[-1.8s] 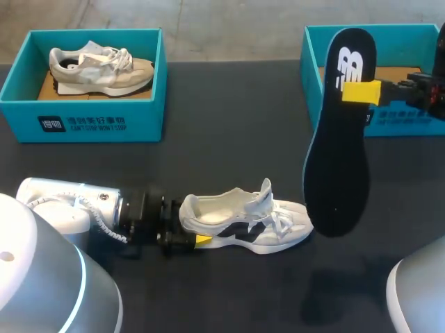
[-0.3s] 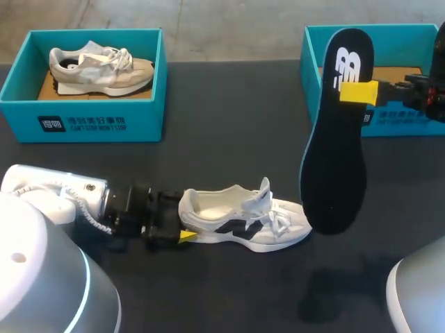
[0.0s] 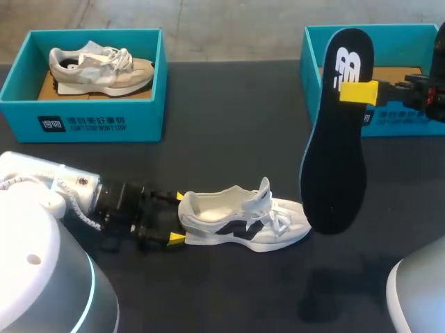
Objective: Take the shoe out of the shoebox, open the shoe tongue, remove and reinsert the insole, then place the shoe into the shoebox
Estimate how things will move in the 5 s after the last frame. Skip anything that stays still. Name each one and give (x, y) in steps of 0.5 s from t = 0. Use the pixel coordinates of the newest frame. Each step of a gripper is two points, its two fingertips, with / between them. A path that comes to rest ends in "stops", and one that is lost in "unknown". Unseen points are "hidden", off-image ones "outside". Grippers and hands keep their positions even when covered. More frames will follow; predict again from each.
robot's left gripper: (189, 206)/(185, 236) (174, 198)/(170, 229) (164, 196)/(157, 227) (159, 192)/(150, 224) (163, 192)/(159, 224) (169, 194)/(166, 229) (174, 190)/(170, 224) (178, 190)/(174, 223) (187, 180)/(183, 215) (203, 170)/(201, 204) (222, 169)/(220, 202)

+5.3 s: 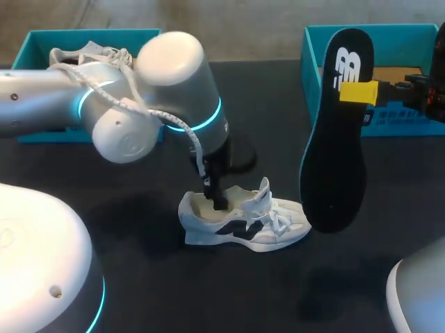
white sneaker with black logo: (244, 220) (244, 220) (244, 220) (239, 216) (235, 212) (224, 211) (210, 211) (208, 223) (210, 237) (214, 246) (218, 248)
robot's left gripper: (227, 175)/(226, 207) (232, 189)/(232, 205) (232, 197)/(232, 205) (235, 199)/(234, 200) (228, 191)/(228, 192) (216, 185)/(215, 187) (212, 186)/(210, 186) (217, 199)/(216, 200) (221, 215)/(219, 215) (225, 225)/(223, 225) (228, 229)/(226, 229)

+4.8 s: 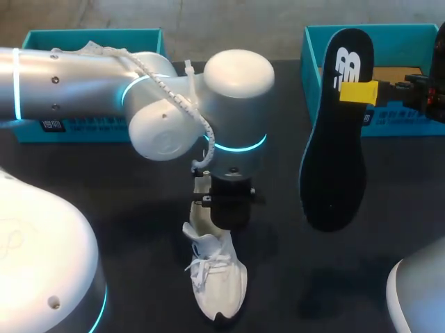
robot's left gripper: (227, 227)/(225, 227) (231, 230)/(229, 230) (251, 221)/(227, 222) (258, 195)/(219, 204) (245, 155)/(207, 173) (231, 145)/(199, 170) (226, 133)/(198, 160) (213, 118)/(197, 143) (210, 107)/(202, 133) stops

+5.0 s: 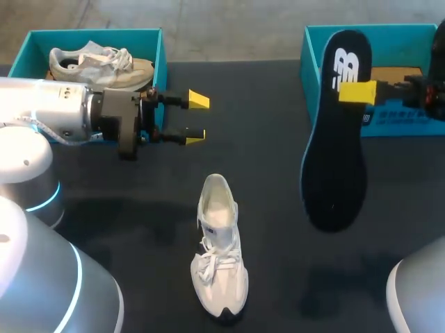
black and blue insole: (337, 133) (325, 104) (301, 77) (294, 59) (297, 55) (282, 67) (269, 90) (258, 97) (251, 94) (249, 96) (247, 99)
robot's right gripper: (339, 92)/(339, 92) (326, 61)/(325, 61) (294, 32)/(294, 33) (286, 17)/(286, 18) (286, 15)/(286, 16) (275, 27)/(275, 28) (268, 54)/(268, 55) (264, 53)/(264, 54) (250, 51)/(250, 52) (246, 60)/(246, 61) (245, 58)/(245, 59)

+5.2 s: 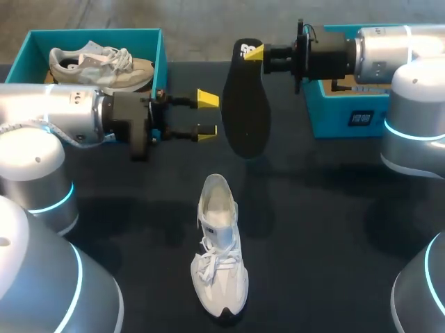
black and blue insole: (246, 100) (246, 100) (247, 99) (247, 98) (248, 99) (233, 103) (216, 108) (201, 112) (197, 112) (194, 112) (193, 110)
robot's left gripper: (218, 103)/(217, 129) (231, 100)/(231, 115) (239, 101)/(239, 109) (240, 104)/(240, 106) (241, 104)/(241, 106) (230, 106)/(229, 107) (206, 109)/(206, 111) (190, 108)/(190, 111) stops
robot's right gripper: (245, 58)/(245, 59) (245, 58)/(245, 59) (245, 58)/(245, 59) (245, 58)/(245, 59) (245, 48)/(245, 63) (253, 39)/(255, 79) (264, 49)/(265, 89) stops

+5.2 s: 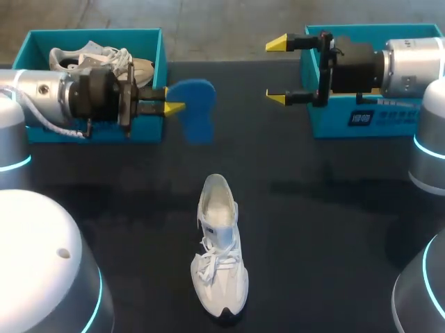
black and blue insole: (193, 110) (189, 103) (190, 107) (191, 111) (192, 116) (193, 123) (194, 128) stops
robot's left gripper: (184, 99)/(184, 101) (180, 89)/(180, 91) (181, 86)/(181, 86) (182, 86)/(182, 85) (184, 90)/(184, 89) (187, 97)/(186, 96) (187, 101)/(186, 99) stops
robot's right gripper: (266, 50)/(267, 90) (266, 50)/(267, 90) (266, 50)/(267, 90) (266, 50)/(267, 90) (266, 50)/(267, 90) (266, 50)/(267, 90) (266, 50)/(267, 90) (265, 48)/(267, 87) (249, 20)/(264, 59) (233, 8)/(262, 43) (207, 15)/(249, 41)

